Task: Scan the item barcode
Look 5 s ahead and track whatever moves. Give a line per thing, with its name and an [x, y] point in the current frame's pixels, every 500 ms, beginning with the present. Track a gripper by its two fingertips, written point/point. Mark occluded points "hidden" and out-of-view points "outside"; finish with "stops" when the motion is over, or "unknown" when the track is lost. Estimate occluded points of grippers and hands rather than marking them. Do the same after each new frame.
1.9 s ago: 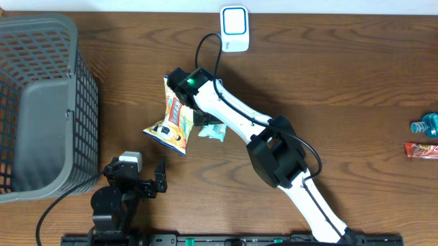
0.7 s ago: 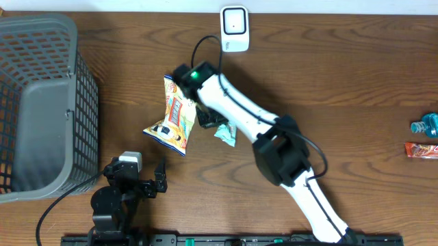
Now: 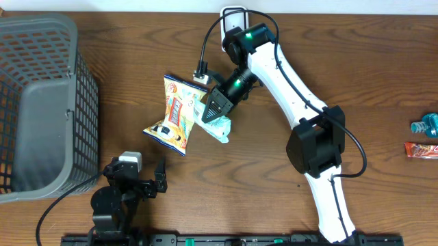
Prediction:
light teal wipes packet: [211, 122] [210, 122] [224, 132] [242, 161] hidden [250, 29] [254, 31] [258, 34] hidden [412, 117] [411, 116]
robot's right gripper: [205, 120]/[205, 120] [203, 121]/[203, 121] [210, 138]/[210, 138] [236, 160]/[236, 160] [243, 87]/[243, 87] [253, 48]/[253, 48] [251, 30]/[251, 30] [265, 44]/[265, 44] [404, 76]/[404, 76] [413, 86]/outside [310, 19]/[334, 35]

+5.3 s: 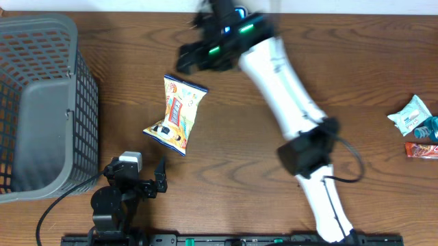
yellow snack bag: [176, 115] [183, 115] [226, 104] [210, 101] [182, 117] [186, 136] [229, 155] [260, 171] [258, 161] [257, 125] [255, 87]
robot's right gripper: [173, 72]/[202, 68] [188, 117]/[190, 116] [231, 103]/[231, 103] [209, 100]/[209, 100] [180, 117]/[180, 117] [185, 131]/[185, 131] [229, 156]/[229, 156] [260, 173]/[260, 173] [258, 164]/[258, 164] [267, 107]/[267, 107] [266, 61]/[266, 61]

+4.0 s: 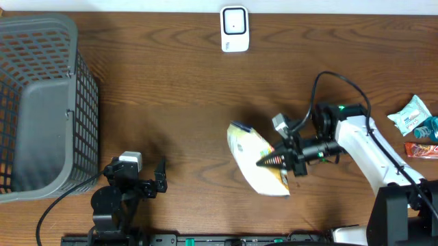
yellow snack bag: [258, 160] [256, 122] [255, 84] [253, 46] [258, 53] [311, 63] [387, 76] [416, 83] [413, 81] stops
robot's right gripper: [257, 160]/[257, 160] [269, 104]/[269, 104] [265, 58]/[265, 58] [249, 41]/[249, 41] [252, 45]/[252, 45] [305, 58]/[305, 58] [411, 63]/[411, 63] [417, 62]/outside outside [432, 36]/outside [424, 51]/outside

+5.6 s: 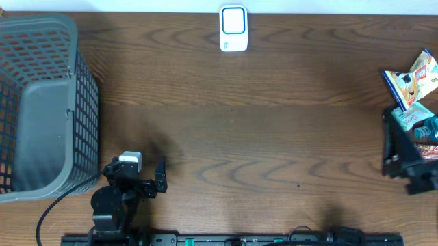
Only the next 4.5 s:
robot's left gripper: [129, 154]/[163, 158] [129, 154]/[163, 158] [129, 154]/[163, 158] [129, 154]/[163, 158] [129, 154]/[163, 158] [127, 150]/[162, 154] [122, 138]/[158, 142] stops
robot's right gripper: [387, 104]/outside [327, 149]/[383, 127] [310, 140]/[353, 126] [304, 142]/[341, 133] stops

